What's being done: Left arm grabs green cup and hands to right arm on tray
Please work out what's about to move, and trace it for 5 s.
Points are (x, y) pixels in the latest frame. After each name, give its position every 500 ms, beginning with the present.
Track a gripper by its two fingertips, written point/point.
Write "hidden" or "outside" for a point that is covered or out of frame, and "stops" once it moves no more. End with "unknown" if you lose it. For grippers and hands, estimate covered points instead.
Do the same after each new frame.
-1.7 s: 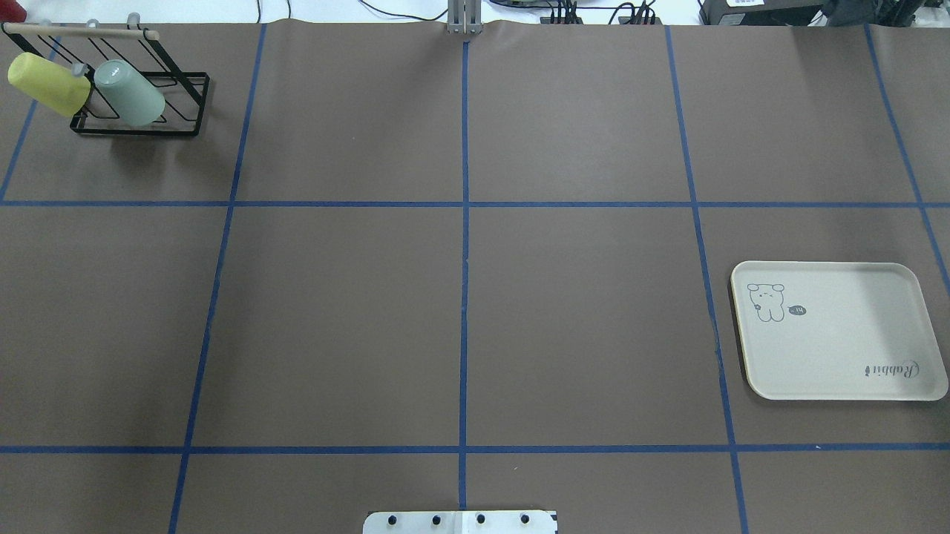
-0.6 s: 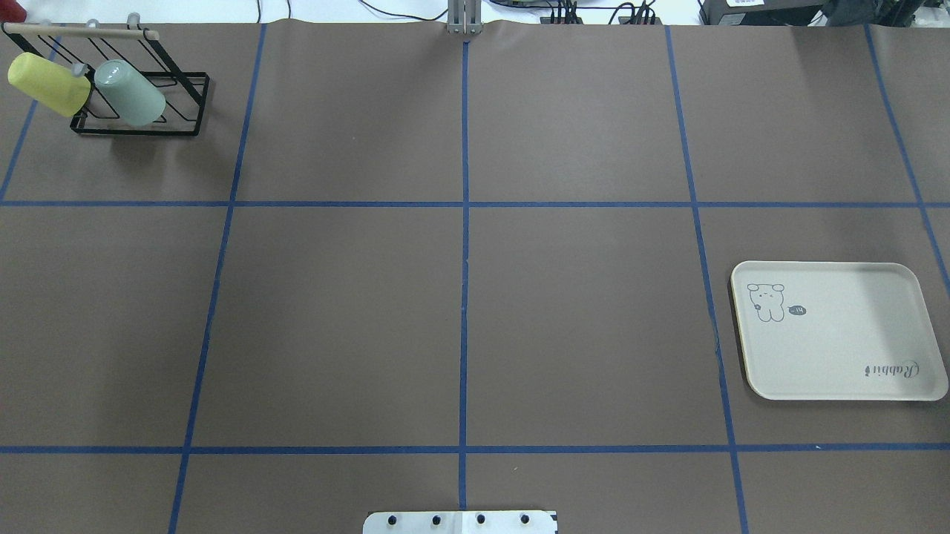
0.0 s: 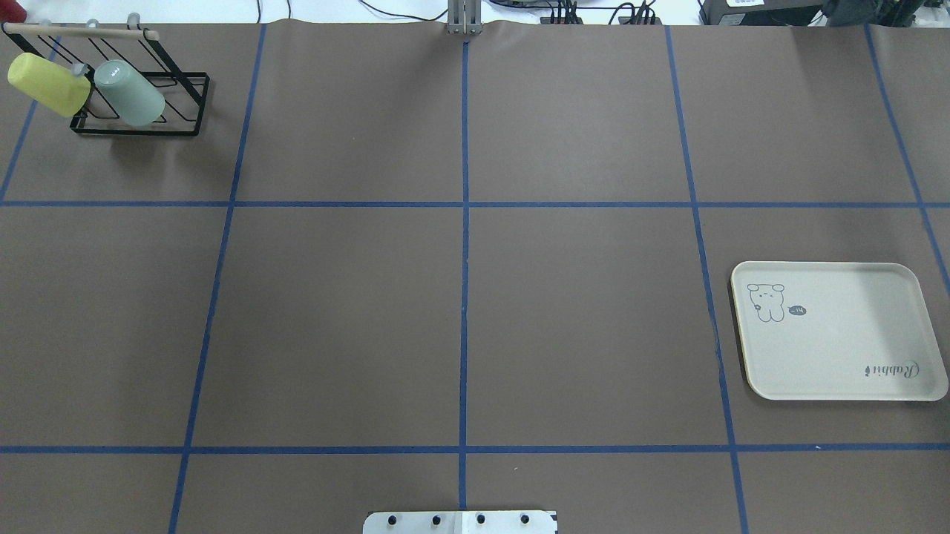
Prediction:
robot's left gripper: outside (19, 87)/(81, 89) (35, 77)/(97, 74) (19, 74)/(83, 65) (55, 91)/(117, 80) (68, 102)/(129, 93) (81, 109)/(140, 101) (99, 99)/(158, 95) (99, 91)/(160, 94) (87, 97)/(148, 100) (88, 94)/(149, 97)

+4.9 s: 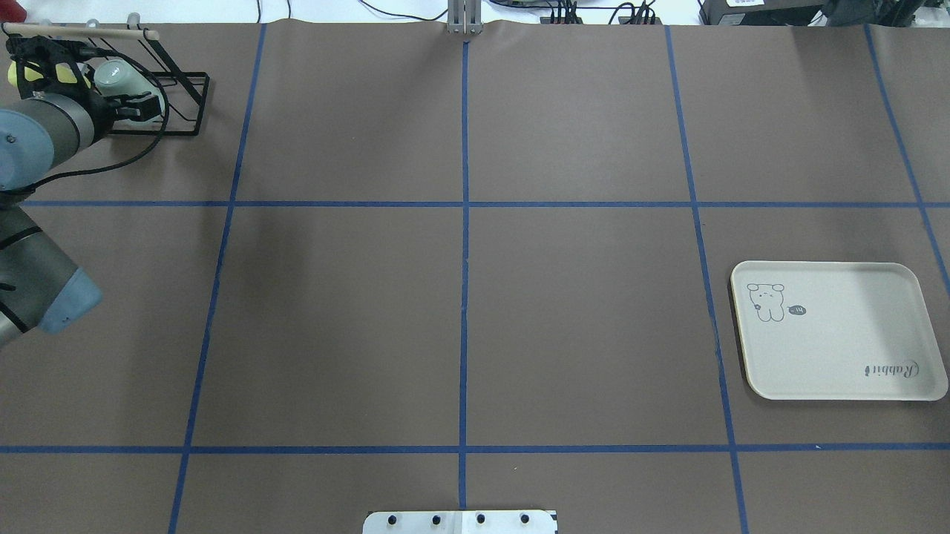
pale green cup: (129, 93) (129, 93) (129, 93) (129, 93) (129, 93) (129, 93) (128, 93) (126, 88) (123, 79) (122, 72) (122, 68)
robot's left gripper: (87, 95)/(148, 98) (89, 89)/(149, 91) (91, 82)/(151, 84) (96, 78)/(155, 79) (95, 76)/(154, 78) (95, 75)/(151, 76) (99, 73)/(148, 74) (100, 69)/(141, 69) (93, 58)/(134, 57) (93, 53)/(135, 52) (93, 49)/(136, 48)

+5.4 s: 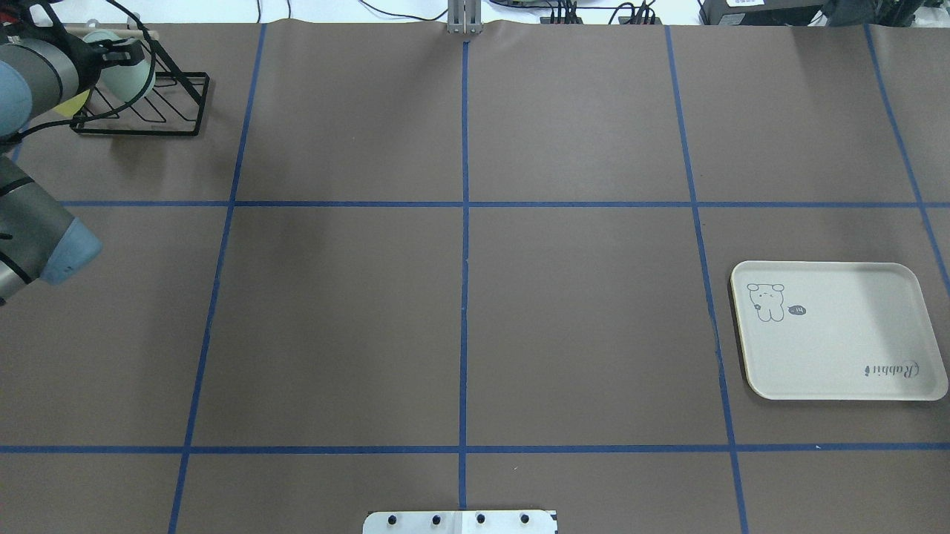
pale green cup: (117, 64) (108, 52) (100, 40) (119, 27) (138, 13) (209, 18) (307, 32) (407, 52) (480, 59) (521, 71) (521, 80)
robot's left gripper: (89, 45)/(131, 44) (76, 31)/(120, 31) (68, 18)/(112, 18) outside outside (175, 7)/outside (282, 40)/(303, 1) (378, 58)/(390, 12) (460, 82)/(466, 31) (500, 97)/(500, 44) (500, 104)/(500, 52)
robot's right gripper: outside outside outside outside outside outside outside outside outside (947, 141)/outside (882, 74)/(921, 61)

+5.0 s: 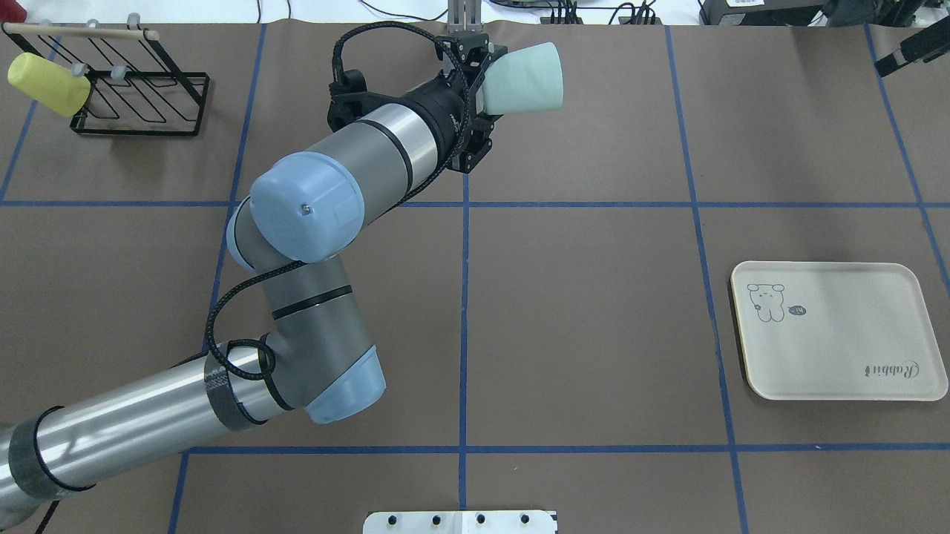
pale green cup: (521, 80) (520, 80) (526, 75) (526, 73) (475, 69) (403, 56) (399, 53) (392, 59) (395, 56) (401, 67) (404, 85)
robot's left gripper: (500, 104)/(500, 52) (499, 105)/(499, 53) (508, 98)/(506, 45) (521, 100)/(520, 44) (460, 93)/(459, 39) (395, 83)/(390, 29) (394, 82)/(387, 27) (388, 89)/(379, 34) (394, 89)/(381, 32) (399, 101)/(387, 45) (400, 120)/(389, 64)
robot's right gripper: (880, 72)/(920, 58) (812, 57)/(859, 54) (711, 68)/(748, 90) (645, 60)/(676, 93) (613, 79)/(644, 111) (545, 106)/(580, 134) (480, 120)/(512, 152) (474, 107)/(500, 144) (471, 110)/(496, 146) stops

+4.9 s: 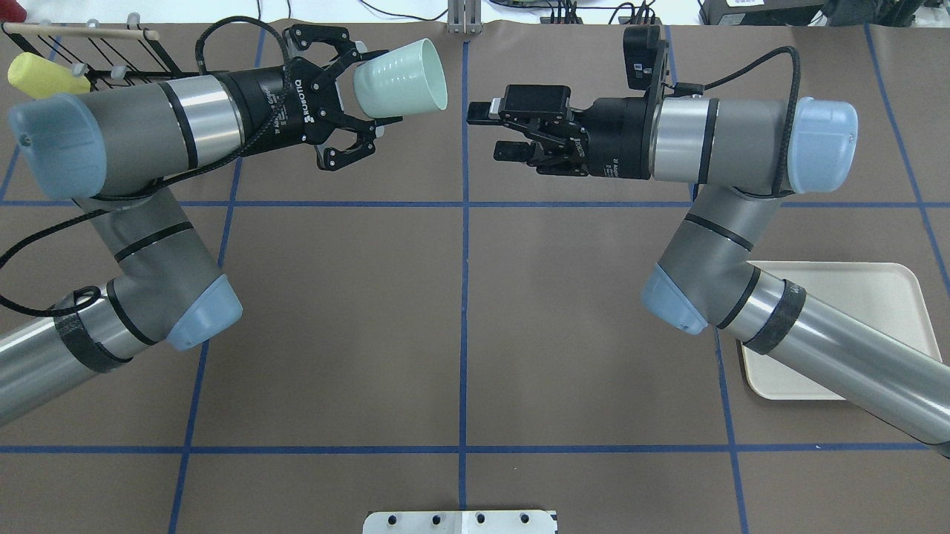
pale green cup: (401, 80) (414, 102) (428, 124) (439, 143) (438, 146) (441, 146) (449, 153) stops
robot's left gripper: (399, 115)/(388, 59) (411, 138)/(402, 84) (424, 158)/(416, 105) (435, 173)/(428, 120) (433, 176)/(426, 124) (435, 175)/(428, 121) (446, 185)/(439, 132) stops
robot's right gripper: (470, 114)/(495, 149) (472, 117)/(495, 150) (475, 120)/(497, 151) (475, 125)/(497, 155) (473, 131)/(495, 159) (472, 133)/(491, 157) (472, 133)/(490, 156) (474, 141)/(482, 151) stops

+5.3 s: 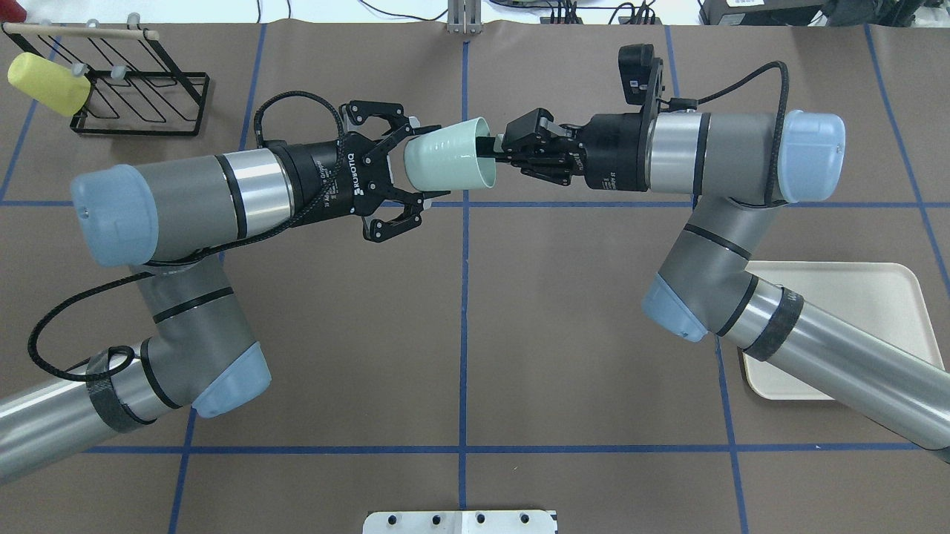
pale green cup: (451, 156) (452, 154) (455, 153) (481, 126) (551, 78) (669, 72) (770, 111) (852, 184) (883, 242) (884, 272) (867, 292)
robot's left gripper: (447, 187)/(440, 133) (442, 200)/(433, 125) (439, 202)/(429, 126) (437, 202)/(427, 127) (436, 200)/(426, 125) (427, 191)/(422, 116) (403, 182)/(417, 112) (354, 158)/(389, 99) (310, 136)/(356, 88) (295, 135)/(345, 91) (289, 138)/(339, 94)
robot's right gripper: (477, 147)/(479, 150) (478, 148)/(480, 150) (481, 150)/(482, 151) (499, 135)/(500, 137) (575, 56)/(576, 58) (689, 37)/(691, 37) (800, 91)/(802, 91) (881, 170)/(884, 170) (905, 226)/(908, 225) (907, 254)/(910, 253) (887, 283)/(889, 282)

